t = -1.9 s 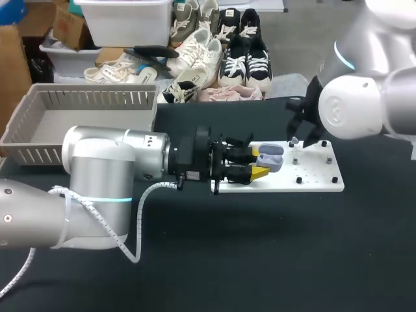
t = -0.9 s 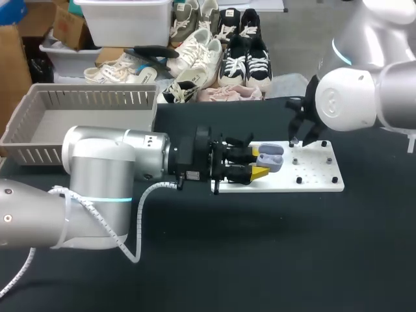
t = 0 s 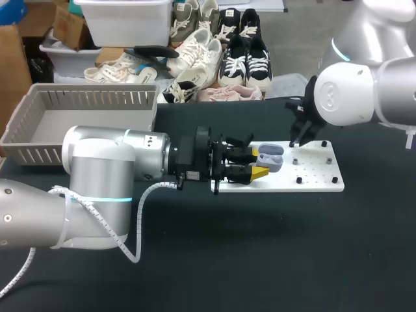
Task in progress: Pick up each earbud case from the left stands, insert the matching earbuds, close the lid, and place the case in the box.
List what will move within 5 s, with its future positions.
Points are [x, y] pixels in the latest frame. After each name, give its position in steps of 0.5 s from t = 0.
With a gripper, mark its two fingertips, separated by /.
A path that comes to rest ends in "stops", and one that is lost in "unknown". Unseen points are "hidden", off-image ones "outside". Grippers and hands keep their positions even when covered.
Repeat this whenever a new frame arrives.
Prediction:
lavender earbud: [295, 141] [301, 137] [309, 128] [310, 119] [295, 126] [284, 140] [279, 142] [271, 149] [268, 153] stops
robot's right gripper: [294, 142]/[299, 144] [298, 137]/[303, 139] [311, 129]/[317, 131] [314, 113]/[320, 114] [293, 127]/[300, 127] [285, 139]/[292, 139] [277, 140]/[284, 139] [268, 151]/[275, 150] [266, 152]/[273, 151] stops

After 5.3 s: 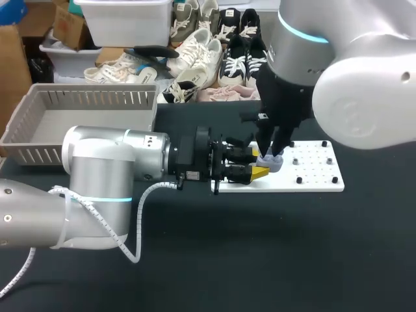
lavender earbud case: [270, 158] [270, 158] [270, 158] [270, 158] [270, 158] [270, 158] [270, 159] [270, 161] [242, 148] [187, 123] [162, 123]
robot's left gripper: [267, 159]/[267, 169] [267, 159]/[267, 169] [268, 160]/[268, 170] [267, 160]/[268, 170] [267, 159]/[267, 169] [267, 159]/[267, 169] [267, 159]/[267, 170] [267, 159]/[267, 169] [240, 148]/[241, 157] [182, 122]/[185, 131] [133, 105]/[139, 111]
robot's right gripper: [266, 153]/[272, 153] [265, 155]/[272, 155] [266, 158]/[273, 158] [259, 158]/[278, 157] [263, 143]/[304, 147] [271, 135]/[314, 143] [273, 145]/[316, 152] [280, 142]/[324, 151] [296, 141]/[342, 151] stops

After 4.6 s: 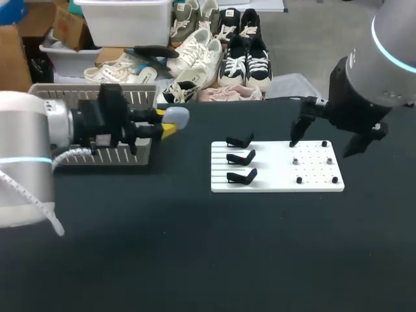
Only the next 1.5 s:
lavender earbud case: [176, 118] [159, 125] [142, 131] [128, 136]
robot's left gripper: [170, 117]/[174, 126] [128, 104]/[134, 110] [111, 111]/[119, 115] [109, 106]/[128, 116]

